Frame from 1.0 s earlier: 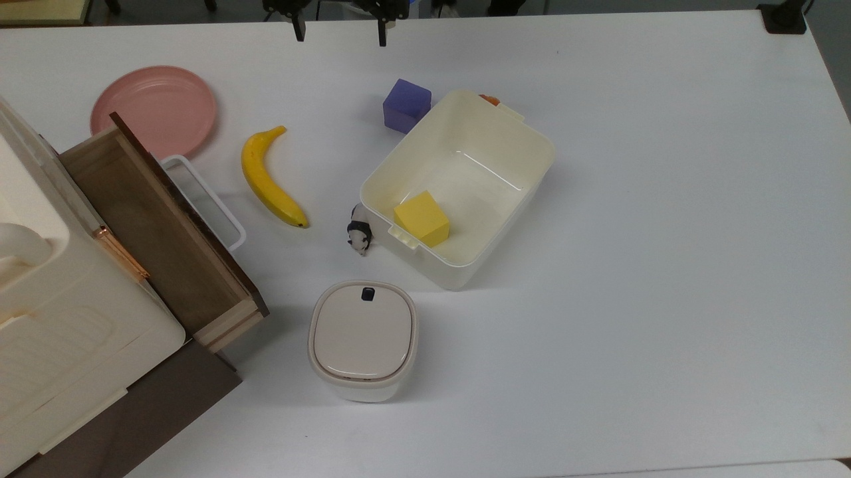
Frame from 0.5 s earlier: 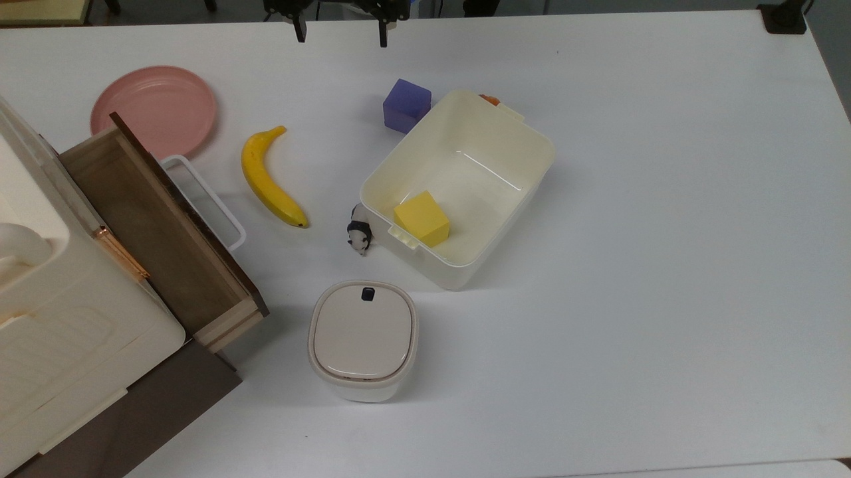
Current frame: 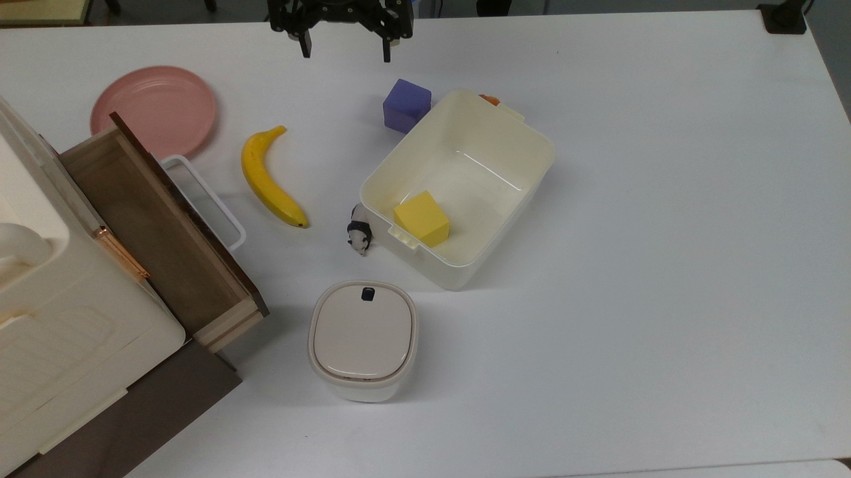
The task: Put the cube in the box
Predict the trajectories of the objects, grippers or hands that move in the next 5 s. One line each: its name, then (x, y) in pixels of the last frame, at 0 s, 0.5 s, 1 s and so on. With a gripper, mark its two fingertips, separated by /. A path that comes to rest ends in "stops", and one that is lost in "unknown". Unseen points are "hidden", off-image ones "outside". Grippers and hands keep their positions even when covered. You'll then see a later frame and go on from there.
cream plastic box: (457, 189) (457, 189) (457, 189) (457, 189) (455, 186) (452, 184) (451, 183) (451, 182) (455, 182) (469, 179) (487, 174)
yellow cube: (422, 220) (422, 220) (422, 220) (422, 220) (422, 219) (421, 218) (420, 218) (420, 218) (425, 216) (437, 212) hidden
gripper: (312, 51)/(384, 55) (315, 55)/(387, 56) (344, 66)/(413, 61) (374, 89)/(436, 88) (378, 108)/(436, 106) (355, 111)/(414, 115) (334, 87)/(395, 92) (336, 74)/(393, 82) (369, 70)/(422, 84) (379, 85)/(429, 101) (378, 93)/(428, 109)

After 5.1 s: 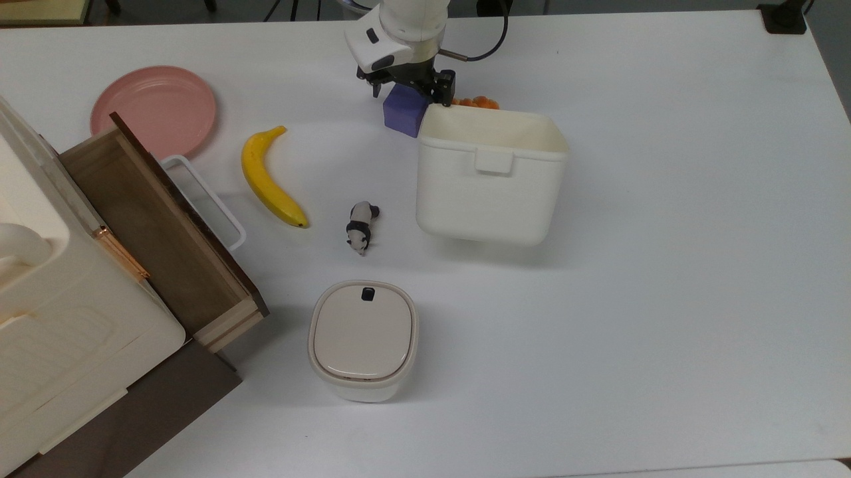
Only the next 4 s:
purple cube: (407, 109) (404, 107) (406, 101) (412, 88) (443, 82) (469, 172) (467, 248) (472, 280) (473, 276)
cream plastic box: (491, 173) (495, 165) (492, 184) (483, 234) stops
gripper: (379, 93)/(428, 109) (386, 98)/(421, 109) (387, 90)/(417, 100) (397, 76)/(430, 87) (424, 67)/(463, 74) (453, 158)/(490, 167) (456, 177)/(518, 194) (427, 143)/(493, 160) (362, 76)/(433, 86)

